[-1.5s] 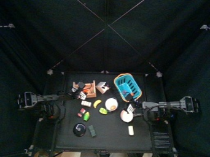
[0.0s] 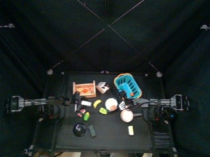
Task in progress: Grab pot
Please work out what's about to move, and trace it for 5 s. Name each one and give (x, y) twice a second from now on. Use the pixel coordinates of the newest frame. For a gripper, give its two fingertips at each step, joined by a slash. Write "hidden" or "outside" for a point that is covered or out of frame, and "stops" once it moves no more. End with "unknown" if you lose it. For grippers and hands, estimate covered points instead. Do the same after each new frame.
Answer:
robot's right gripper: (116, 107)/(120, 104) (113, 104)/(118, 101) (114, 102)/(118, 99) (112, 101)/(116, 97) (112, 101)/(116, 98) (113, 101)/(115, 99) (112, 102)/(114, 100) (112, 102)/(114, 100) (113, 102)/(114, 101) (110, 103)/(114, 99) (110, 104)/(114, 100)

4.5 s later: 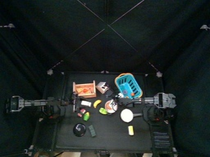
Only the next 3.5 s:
robot's right gripper: (110, 103)/(114, 99) (110, 104)/(114, 100) (110, 104)/(114, 100) (111, 104)/(114, 100) (112, 106)/(116, 102) (113, 106)/(115, 103) stops

